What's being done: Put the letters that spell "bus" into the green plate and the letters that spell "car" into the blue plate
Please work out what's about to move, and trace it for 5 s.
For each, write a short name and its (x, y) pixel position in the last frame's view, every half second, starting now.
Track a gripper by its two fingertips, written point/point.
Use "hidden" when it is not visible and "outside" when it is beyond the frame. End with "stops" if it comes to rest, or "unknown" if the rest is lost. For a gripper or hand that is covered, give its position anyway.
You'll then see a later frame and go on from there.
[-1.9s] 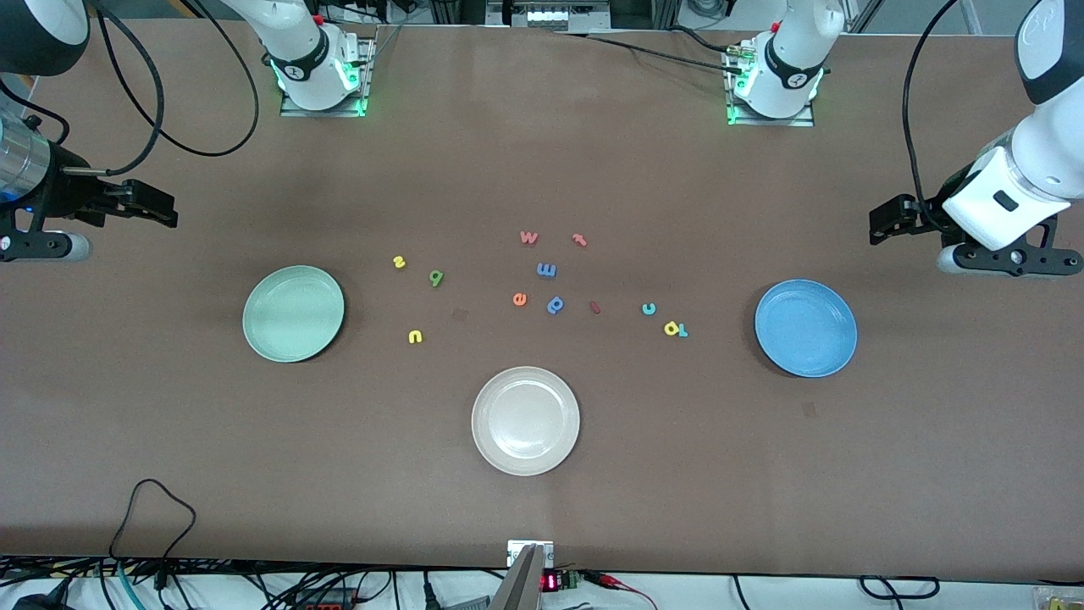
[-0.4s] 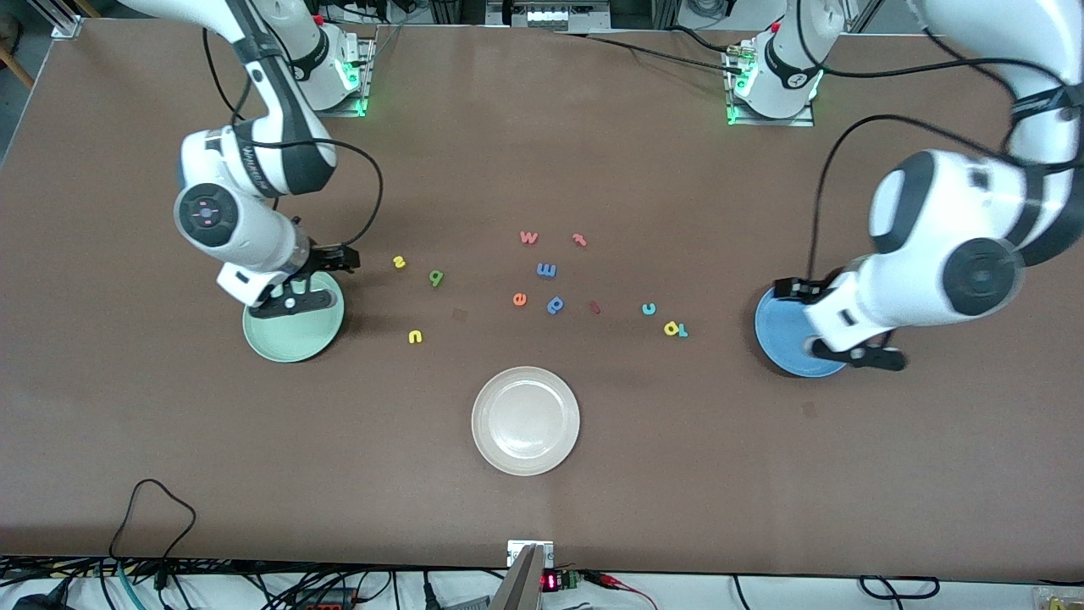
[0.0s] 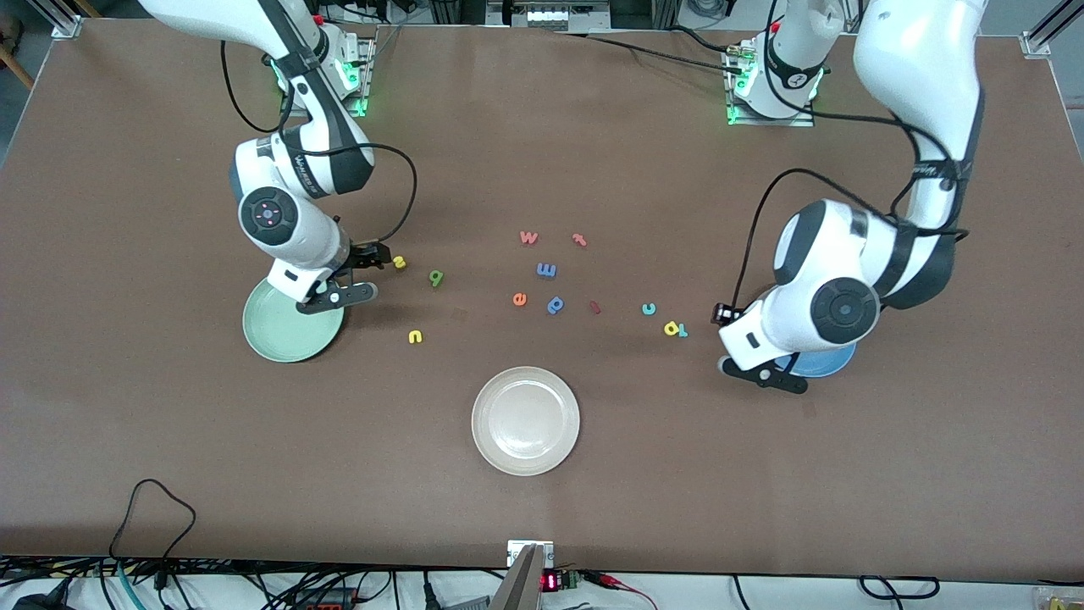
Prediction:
yellow letter s: (398, 261) (398, 261) hidden hidden hidden hidden hidden hidden hidden hidden (305, 315)
robot's left gripper: (720, 321)/(757, 330) (702, 338)/(724, 342) (685, 334)/(706, 339) (678, 333)/(698, 337) (677, 334)/(696, 338) (684, 337)/(703, 341) (695, 336)/(711, 340) (682, 327)/(698, 331) (675, 320)/(691, 323) stops
robot's right gripper: (332, 275)/(378, 265) (359, 278)/(391, 268) (379, 274)/(401, 265) (389, 279)/(411, 269) (387, 276)/(409, 266) (387, 272)/(408, 262) (390, 271)/(405, 264) (391, 272)/(400, 268) (330, 295)/(341, 293) (294, 305)/(305, 303) (272, 315)/(310, 310)

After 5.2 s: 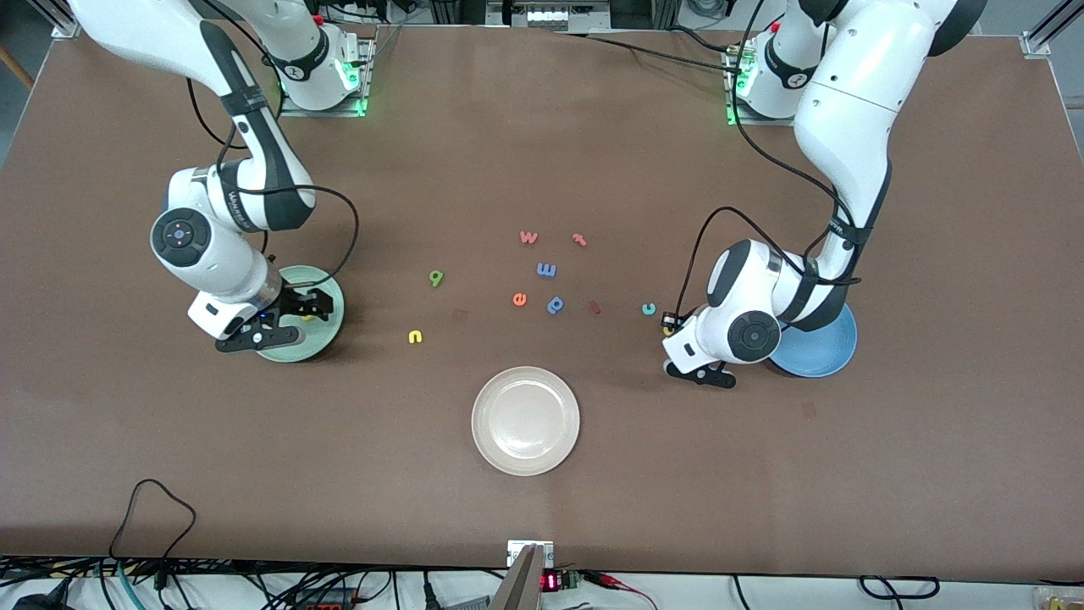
robot's left gripper: (676, 322)/(686, 324) (681, 325)/(685, 326) (767, 331)/(772, 332) (797, 323)/(807, 324) (764, 321)/(787, 326) (690, 324)/(711, 330) (652, 325)/(673, 330) (662, 328)/(682, 334) stops
robot's right gripper: (275, 323)/(322, 316) (343, 329)/(369, 326) (375, 339)/(400, 337) (403, 337)/(427, 335) (409, 336)/(433, 334) (407, 339)/(431, 337) (403, 340)/(427, 339) (404, 340)/(425, 339) (407, 340)/(424, 339) (400, 342)/(412, 341) (311, 320)/(324, 320)

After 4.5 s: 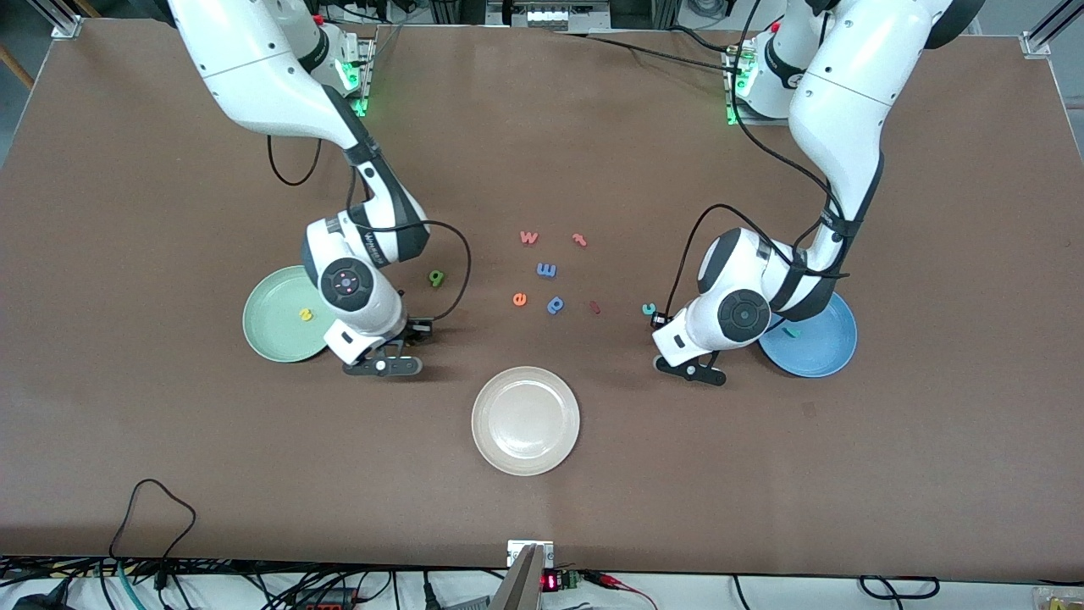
robot's left gripper: (663, 328)/(680, 332) (665, 329)/(679, 332) (717, 338)/(731, 342) (787, 337)/(802, 340) (757, 320)/(788, 328) (680, 303)/(700, 309) (641, 298)/(661, 303) (637, 300)/(657, 306) stops
robot's right gripper: (398, 341)/(410, 341) (308, 319)/(321, 319) (281, 316)/(309, 315) (345, 297)/(387, 301) (414, 284)/(443, 291) (421, 284)/(446, 291) (426, 278)/(450, 285) stops

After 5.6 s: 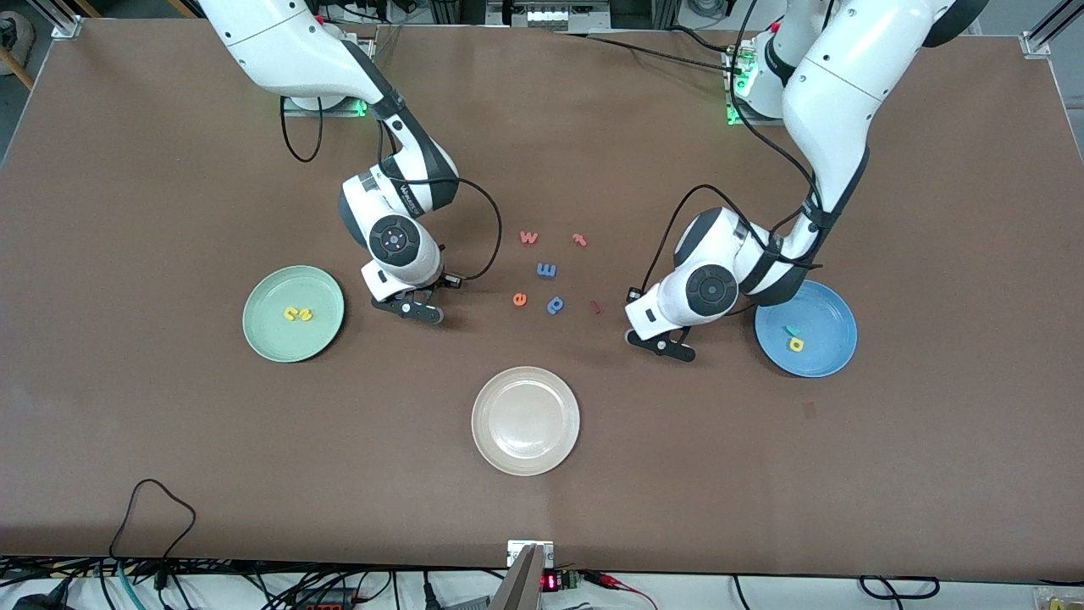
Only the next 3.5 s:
robot's left gripper: (642, 306)/(654, 310) (674, 323)/(687, 326) (794, 341)/(808, 343) (796, 320)/(825, 324) (827, 344)/(879, 350) (888, 362)/(951, 366) (936, 321)/(998, 316) (917, 270)/(980, 267)
robot's right gripper: (428, 279)/(439, 282) (352, 288)/(365, 289) (274, 295)/(286, 296) (242, 298)/(287, 300) (116, 231)/(180, 236) (99, 224)/(163, 230) stops

